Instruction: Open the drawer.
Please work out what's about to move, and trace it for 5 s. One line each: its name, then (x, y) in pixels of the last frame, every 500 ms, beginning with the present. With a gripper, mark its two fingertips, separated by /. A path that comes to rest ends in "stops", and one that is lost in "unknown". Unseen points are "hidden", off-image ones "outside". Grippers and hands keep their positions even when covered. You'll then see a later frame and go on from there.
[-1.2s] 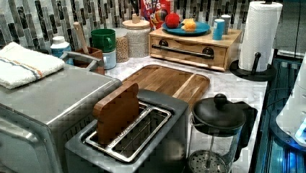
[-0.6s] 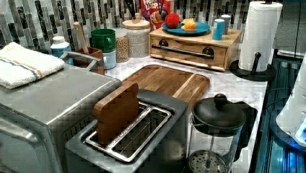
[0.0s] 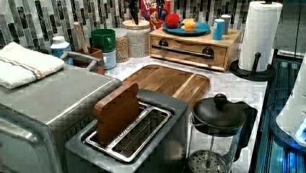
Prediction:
black robot gripper: (137, 24)/(160, 19) (156, 30)/(174, 23) (169, 32)/(185, 25) (169, 35)/(184, 27) (167, 38)/(181, 30) (166, 44)/(179, 36) (175, 58)/(186, 48) (179, 66)/(190, 56) (179, 69)/(191, 59) (176, 68)/(189, 58) (167, 71)/(181, 61)

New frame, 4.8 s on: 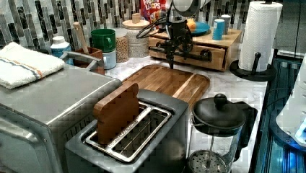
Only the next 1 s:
wooden drawer with black handle: (186, 53) (181, 57) (177, 61)
black robot gripper: (172, 69)/(185, 59) (161, 77)/(175, 66) (152, 84)/(167, 73)

